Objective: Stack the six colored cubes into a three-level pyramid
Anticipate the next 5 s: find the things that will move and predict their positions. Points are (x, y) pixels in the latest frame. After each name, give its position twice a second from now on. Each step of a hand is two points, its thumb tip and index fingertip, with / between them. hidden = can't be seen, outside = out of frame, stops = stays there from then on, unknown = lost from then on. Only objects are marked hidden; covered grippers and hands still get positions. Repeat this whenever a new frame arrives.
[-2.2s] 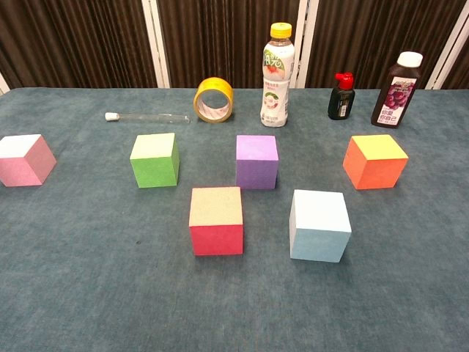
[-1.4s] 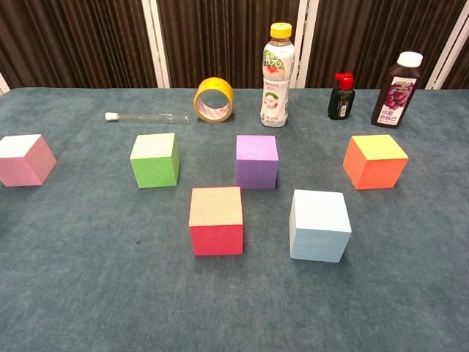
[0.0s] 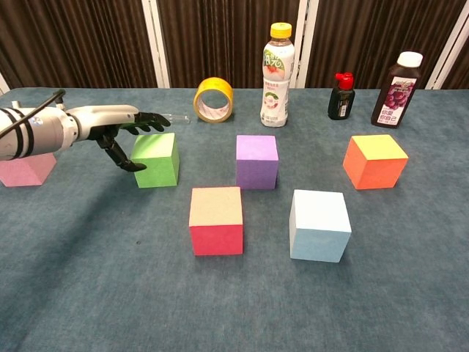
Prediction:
green cube: (155, 160) (165, 159) (201, 153) (213, 159) stops
left robot hand: (145, 167)/(169, 125) (159, 166)/(179, 132) (194, 160)/(217, 128) (207, 165)/(229, 133) (210, 167)/(232, 135) (210, 169)/(237, 133) (203, 159)/(231, 115) (141, 135)/(169, 82) (82, 129)/(112, 70) (55, 138)/(87, 74) (58, 143)/(91, 80)
right robot hand: outside outside outside outside outside outside outside (422, 151)/(388, 74) (360, 160)/(335, 97) (273, 172)/(262, 129) (258, 174)/(253, 135)

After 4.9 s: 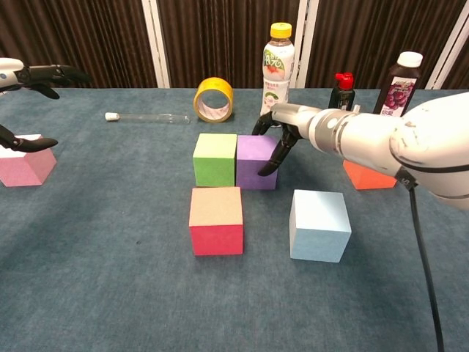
green cube: (215, 161) (214, 159) (214, 159) (210, 158) (210, 158) (210, 158) (210, 158) (205, 158) stops
purple cube: (257, 162) (254, 160) (257, 158) (251, 158) (251, 159) (251, 159) (250, 159) (244, 159) stops
left robot hand: (57, 142)/(90, 79) (60, 144)/(94, 83) (60, 147)/(95, 87) (58, 150)/(93, 89) (59, 151)/(95, 91) (49, 145)/(82, 82) (43, 147)/(75, 84) (37, 146)/(69, 82) (26, 138)/(58, 71) (1, 123)/(30, 52) (0, 136)/(11, 65)
right robot hand: (259, 174)/(253, 136) (254, 173)/(255, 134) (256, 171)/(257, 133) (251, 171)/(252, 133) (251, 175)/(251, 133) (263, 163)/(257, 112) (280, 156)/(272, 106) (274, 156)/(266, 106) (342, 134)/(328, 78) (413, 158)/(394, 114) (385, 174)/(376, 134)

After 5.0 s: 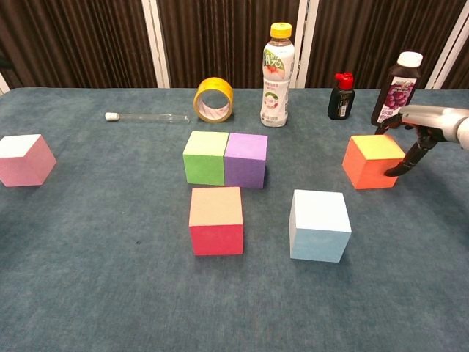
orange cube: (374, 162) (350, 161) (307, 157) (290, 161) (286, 160) (287, 159) (286, 162) stops
left robot hand: (0, 136)/(11, 65) (0, 148)/(15, 82) (0, 153)/(16, 88) (0, 157)/(12, 93) (0, 159)/(12, 96) (0, 160)/(13, 98) (0, 162)/(14, 101) (0, 163)/(12, 102) (0, 163)/(13, 101) (0, 159)/(7, 97) (0, 160)/(11, 98)
right robot hand: (385, 174)/(376, 134) (359, 172)/(354, 133) (314, 168)/(315, 130) (295, 173)/(297, 134) (291, 173)/(293, 135) (292, 172)/(295, 133) (290, 174)/(292, 136) (288, 174)/(289, 135) (288, 174)/(286, 133) (322, 158)/(314, 102) (325, 156)/(317, 101)

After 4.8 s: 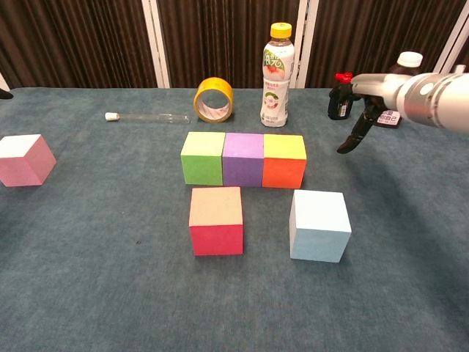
pink cube: (24, 161) (24, 161) (24, 161) (24, 161) (24, 161) (24, 159) (50, 143) (132, 113) (195, 112) (208, 121) (214, 126)
left robot hand: (0, 159)/(12, 97) (0, 161)/(9, 99) (0, 153)/(11, 90) (3, 165)/(29, 113) (12, 169)/(37, 125) (18, 164)/(39, 130) (46, 145)/(62, 116) (130, 113)/(140, 74) (198, 112)/(211, 78) (215, 122)/(226, 84) (222, 129)/(233, 87)
right robot hand: (338, 151)/(330, 95) (306, 163)/(297, 110) (333, 132)/(324, 74) outside outside outside outside outside outside outside outside

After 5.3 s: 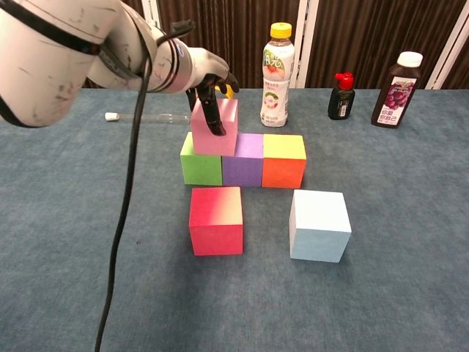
left robot hand: (224, 134)/(237, 91) (218, 134)/(240, 92) (223, 128)/(243, 93) (230, 123)/(246, 96) (233, 128)/(247, 101) (230, 130)/(244, 102) (232, 132)/(247, 102) (232, 133)/(250, 94) (221, 119)/(243, 64) (142, 88)/(168, 30) (56, 108)/(88, 45)

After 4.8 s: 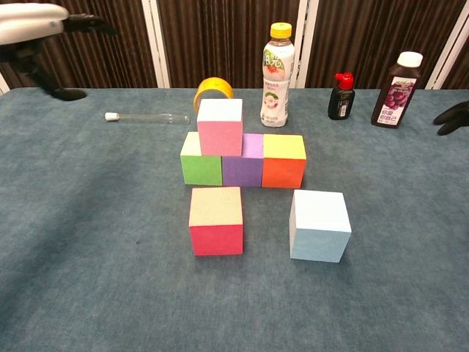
light blue cube: (319, 226) (319, 226) (318, 225) (325, 182) (324, 116) (297, 114) (279, 121) (270, 125) (267, 125) (266, 125) (264, 128)
left robot hand: (85, 94)/(116, 32) (12, 128)/(46, 65) (13, 139)/(48, 77) (10, 135)/(42, 73) (2, 129)/(31, 67) (0, 135)/(27, 74) (0, 140)/(25, 80) (0, 142)/(25, 83) (0, 144)/(25, 85) (0, 146)/(24, 87) (0, 147)/(23, 89)
right robot hand: (468, 183)/(435, 122) (382, 237)/(353, 174) (329, 243)/(320, 186) (328, 199)/(327, 146) (329, 130)/(326, 80) (301, 125)/(297, 83) (281, 130)/(279, 91) (272, 135)/(270, 96) (269, 134)/(267, 95) (267, 136)/(266, 97) (266, 137)/(265, 99)

